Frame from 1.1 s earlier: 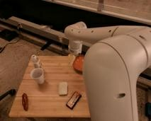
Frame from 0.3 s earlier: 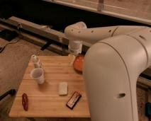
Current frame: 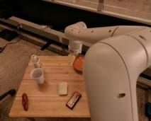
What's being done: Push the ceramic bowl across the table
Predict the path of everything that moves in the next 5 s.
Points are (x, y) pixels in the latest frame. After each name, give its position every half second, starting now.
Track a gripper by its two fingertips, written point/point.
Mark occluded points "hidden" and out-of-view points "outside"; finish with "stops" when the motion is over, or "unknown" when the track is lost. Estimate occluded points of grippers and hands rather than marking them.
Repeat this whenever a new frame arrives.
robot's right gripper: (70, 66)/(78, 55) (70, 66)/(78, 55) (70, 66)/(78, 55) (73, 65)/(81, 54) (78, 63)/(85, 53) (80, 61)/(88, 52) (80, 65)/(87, 56) (79, 67)/(86, 58) (79, 72)/(85, 62) (78, 76)/(84, 66) (74, 81)/(79, 71)

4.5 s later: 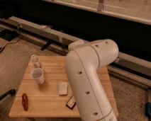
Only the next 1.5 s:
robot's right gripper: (78, 76)/(84, 66) (74, 81)/(79, 71) (71, 84)/(76, 74) (69, 84)/(75, 75)

